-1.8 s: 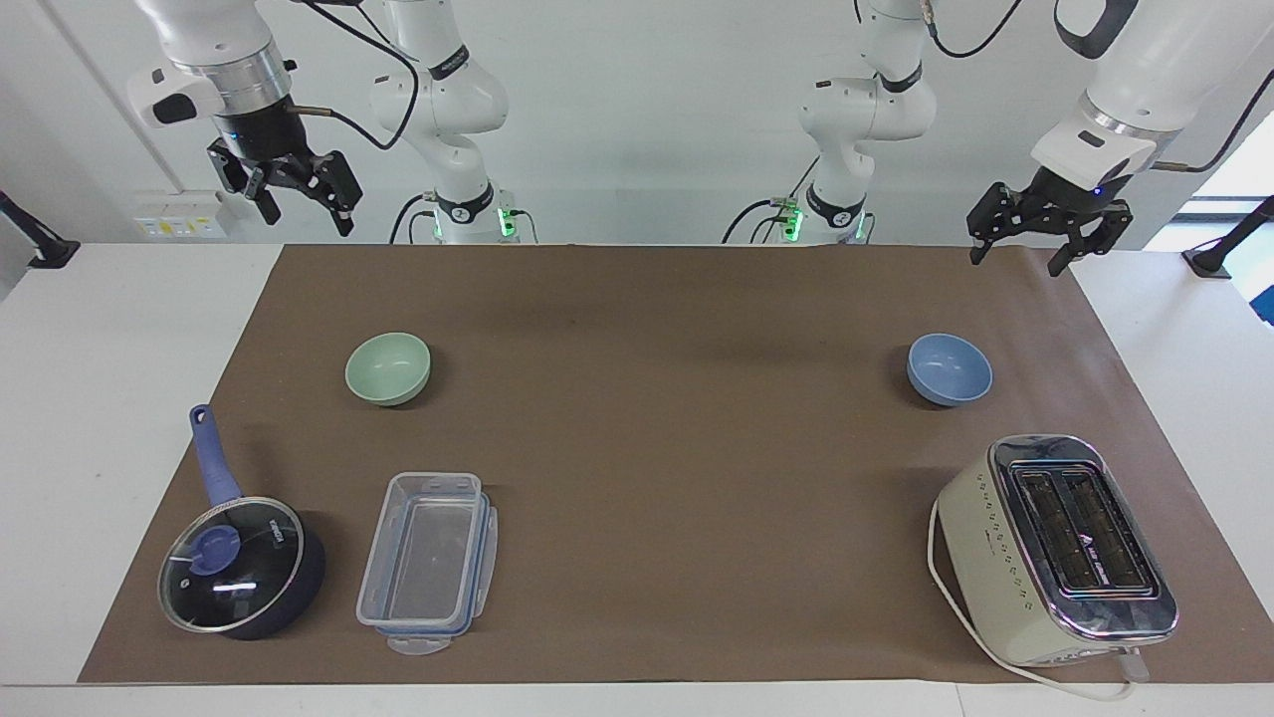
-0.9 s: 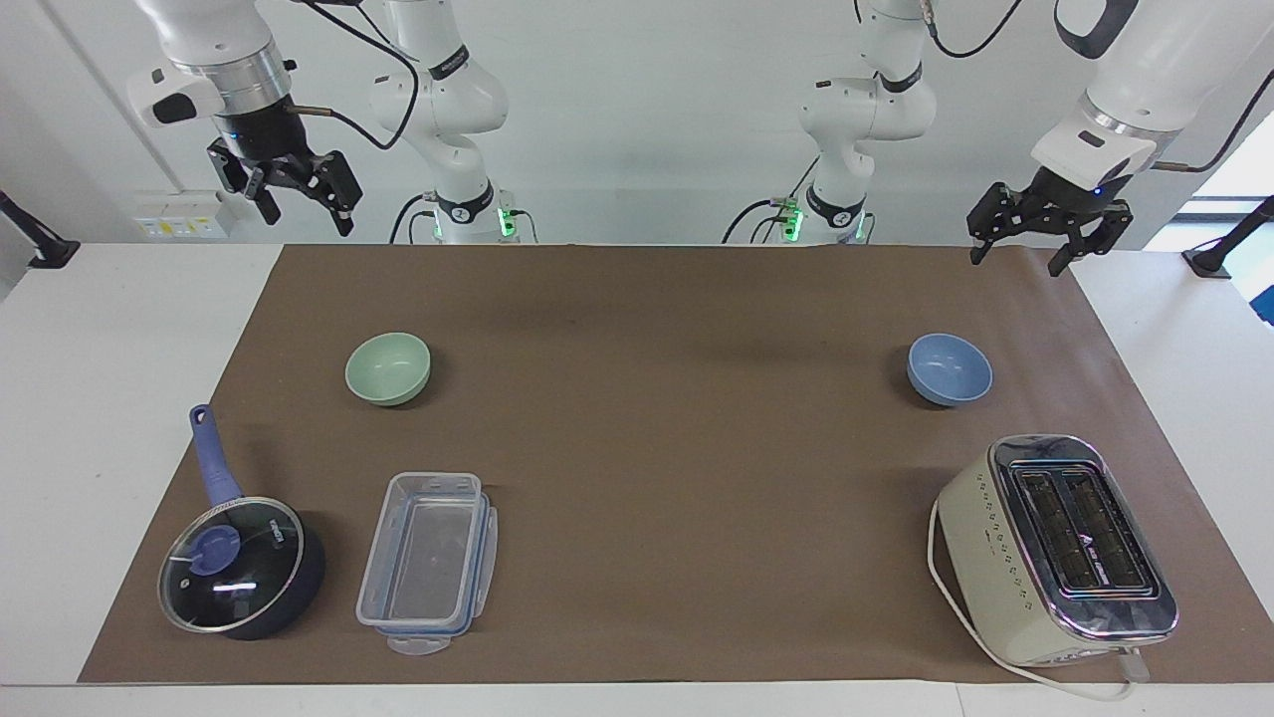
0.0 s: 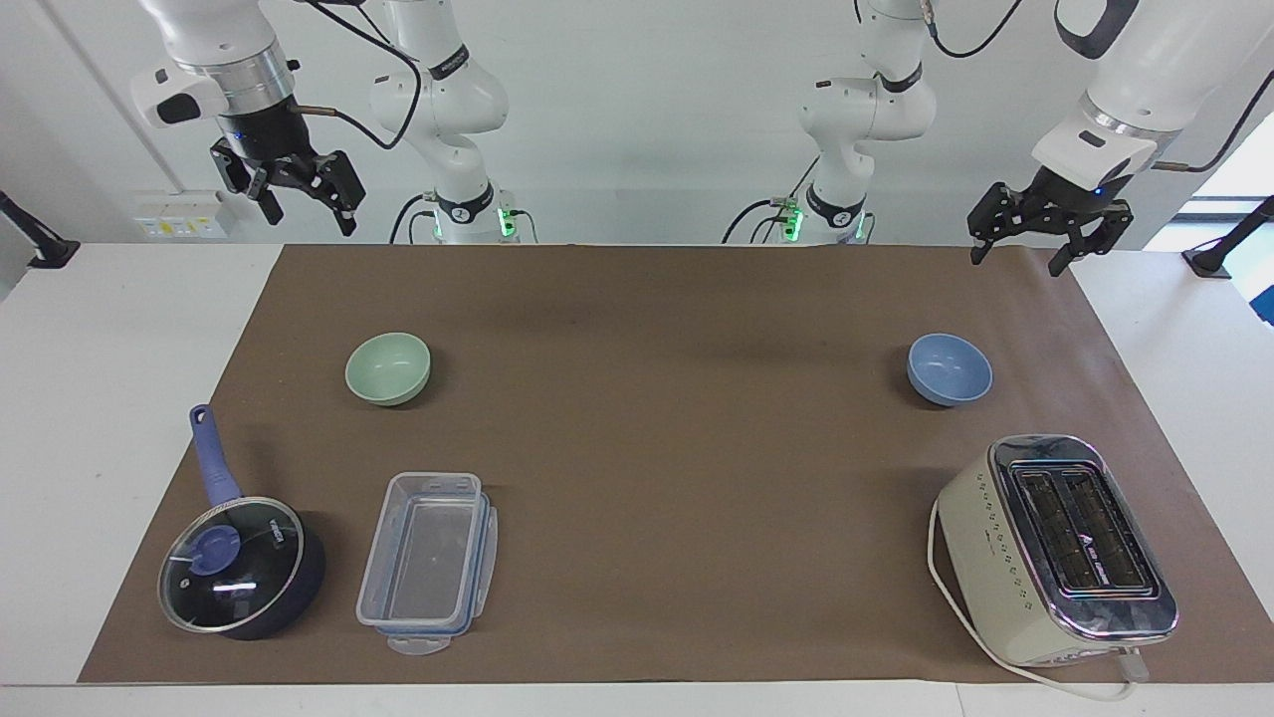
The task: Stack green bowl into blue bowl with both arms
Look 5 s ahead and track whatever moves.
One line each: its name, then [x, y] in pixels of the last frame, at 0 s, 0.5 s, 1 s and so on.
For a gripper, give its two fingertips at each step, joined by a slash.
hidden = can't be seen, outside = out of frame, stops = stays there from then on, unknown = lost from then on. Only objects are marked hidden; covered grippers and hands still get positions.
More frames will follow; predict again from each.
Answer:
robot's left gripper: [980, 260]/[1052, 270] [980, 260]/[1052, 270] [980, 260]/[1052, 270] [980, 260]/[1052, 270] [980, 260]/[1052, 270] [984, 260]/[1057, 269] [1001, 260]/[1073, 271] [1005, 277]/[1072, 288] [1003, 298]/[1065, 306] [996, 319]/[1053, 328] [981, 340]/[1028, 346]

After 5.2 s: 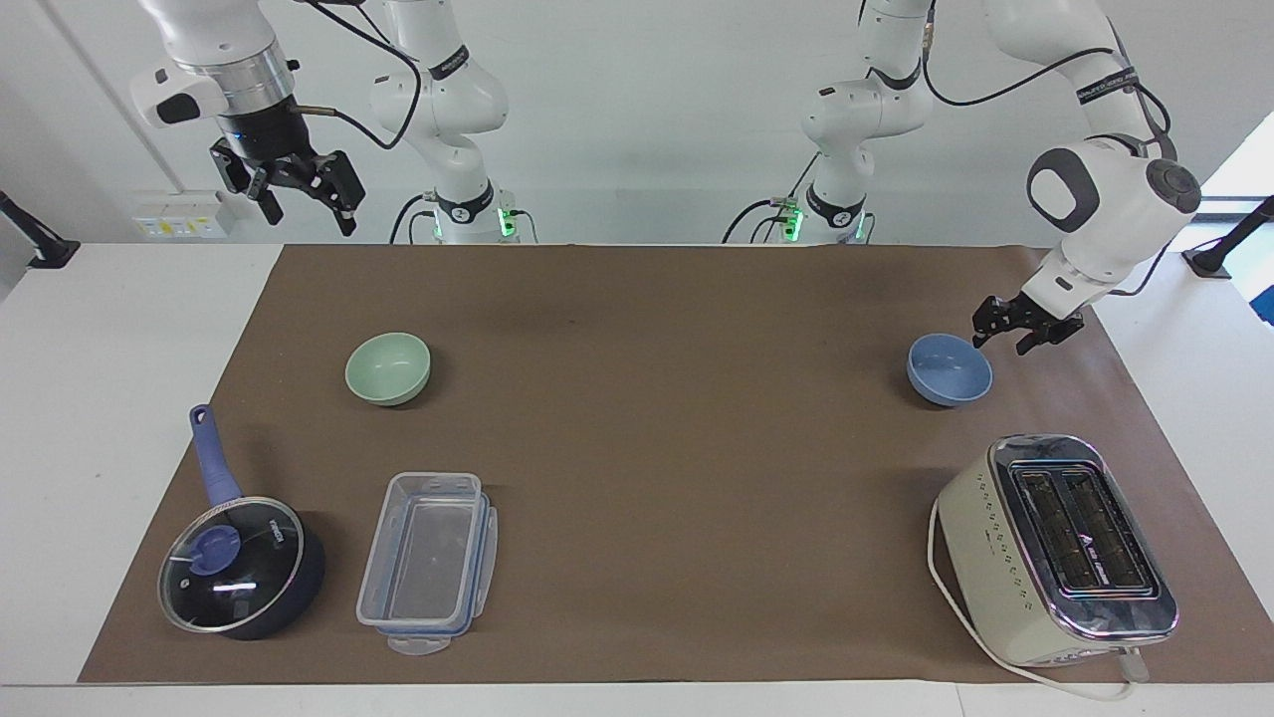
blue bowl: [950, 370] [950, 370] [949, 370] [945, 368] [941, 364] [887, 356] [805, 360] [703, 364] [674, 364] stops
robot's left gripper: [977, 347]/[1018, 353] [971, 366]/[1004, 370] [971, 369]/[998, 373] [983, 372]/[985, 372] [981, 367]/[983, 367] [919, 362]/[921, 362] [828, 362]/[830, 362] [726, 361]/[728, 361] [708, 360]/[710, 360] [711, 361]/[714, 360] [698, 360]/[734, 358]

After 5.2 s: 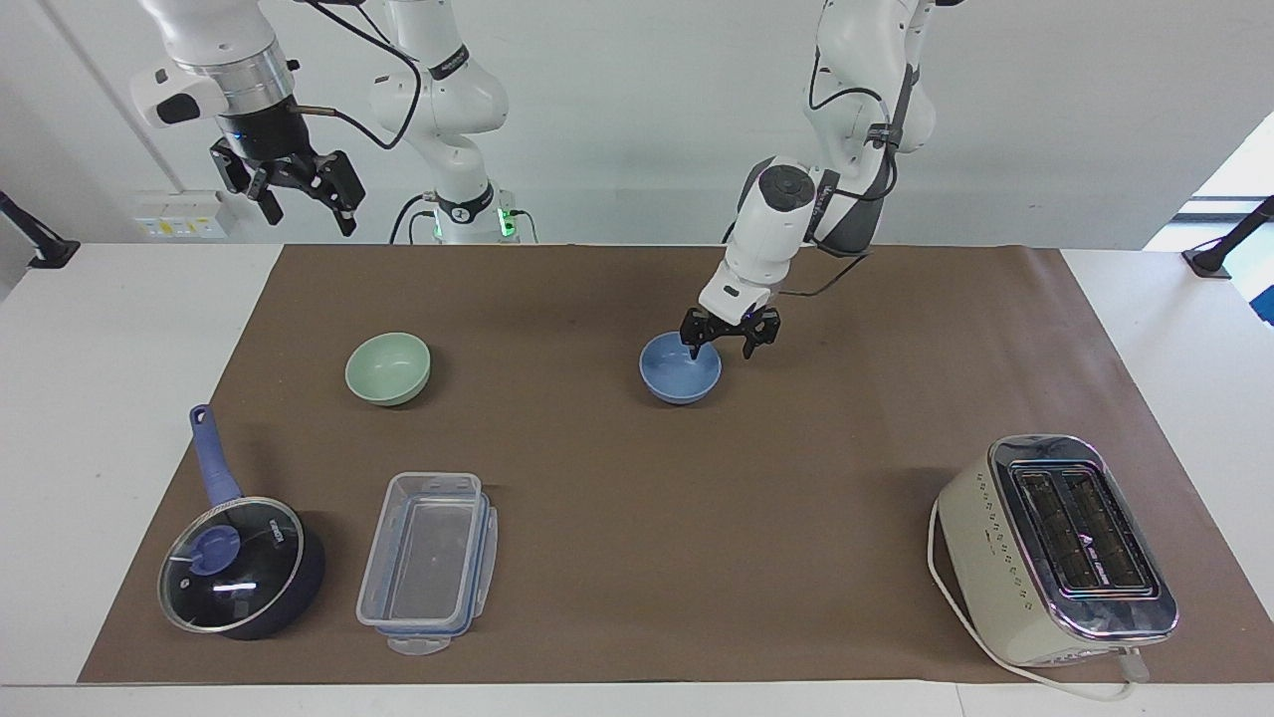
green bowl: [388, 368] [388, 368] [388, 368] [388, 368] [388, 368] [388, 368] [388, 368] [388, 368] [414, 339] [464, 325] [550, 325]
robot's left gripper: [694, 358]/[742, 357] [767, 344]/[824, 350] [903, 310]/[972, 321] [979, 289]/[1053, 299] [991, 290]/[1064, 299] [988, 284]/[1061, 296] [986, 272]/[1057, 286] stops
robot's right gripper: [280, 220]/[348, 230] [280, 220]/[348, 230] [274, 218]/[343, 226] [270, 293]/[335, 293] [316, 345]/[373, 341] [316, 357]/[369, 353] [336, 363]/[366, 361] [341, 366]/[343, 366] [349, 333]/[351, 332] [464, 322]/[466, 322] [580, 322]/[582, 322]

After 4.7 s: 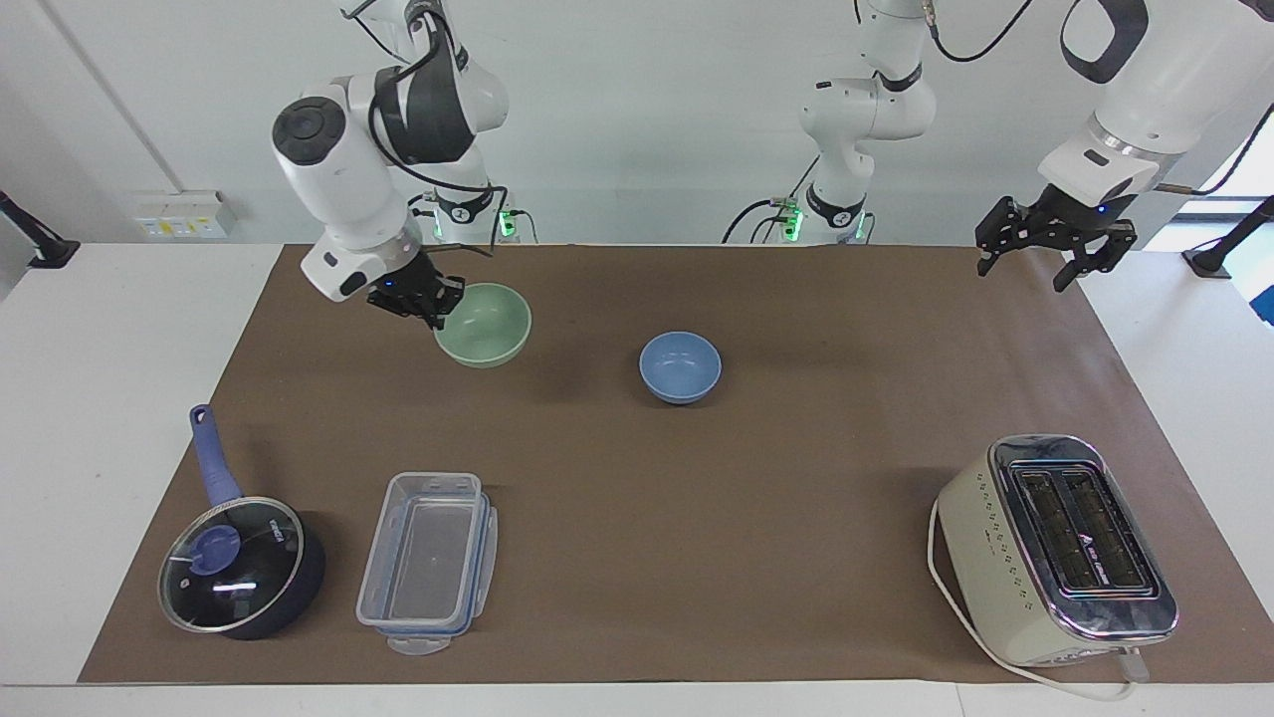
green bowl: [482, 325] [581, 325] [669, 328] [680, 338] [684, 351] stops
robot's right gripper: [505, 320]/[508, 320] [603, 323]/[605, 323] [633, 336]/[635, 336] [643, 341]/[646, 341] [644, 353]/[647, 353] [643, 353]/[645, 353] [641, 354]/[643, 354] [617, 360]/[650, 359] [533, 358]/[593, 358] [447, 337]/[512, 341] [359, 275]/[426, 281]

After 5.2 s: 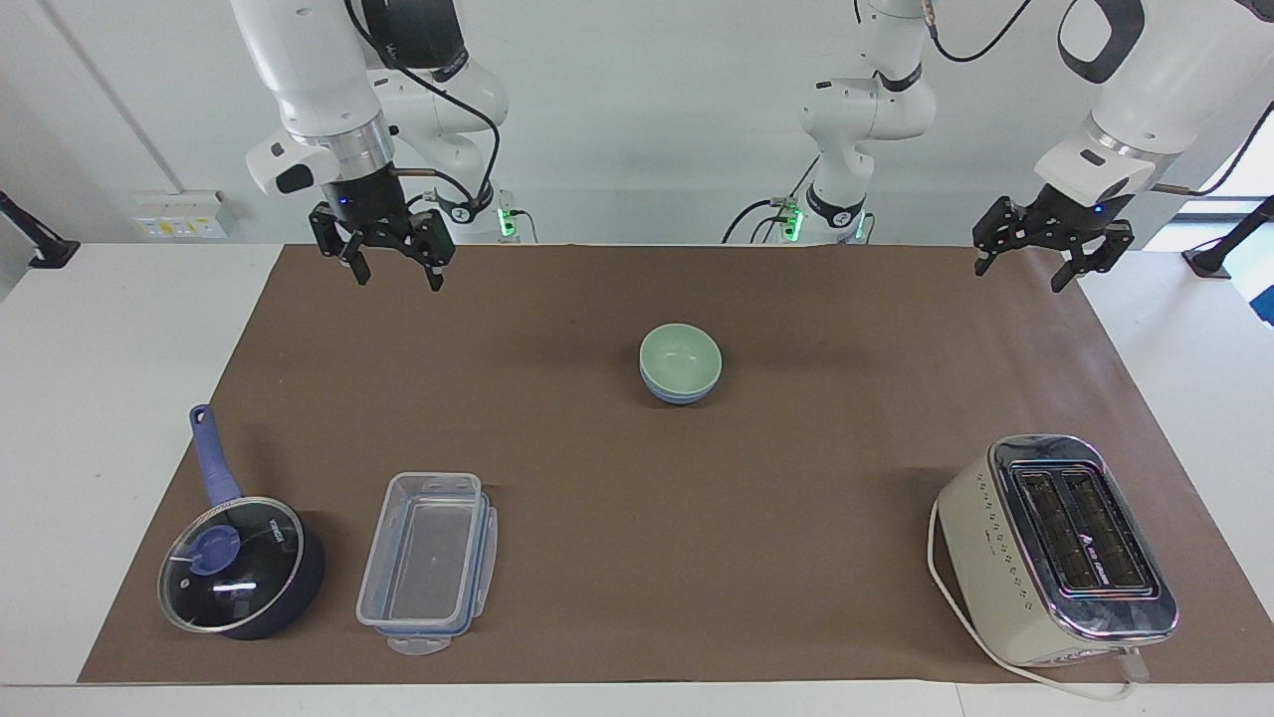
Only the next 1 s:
robot's right gripper: [331, 262]/[397, 270] [298, 215]/[366, 223] [296, 216]/[363, 224]

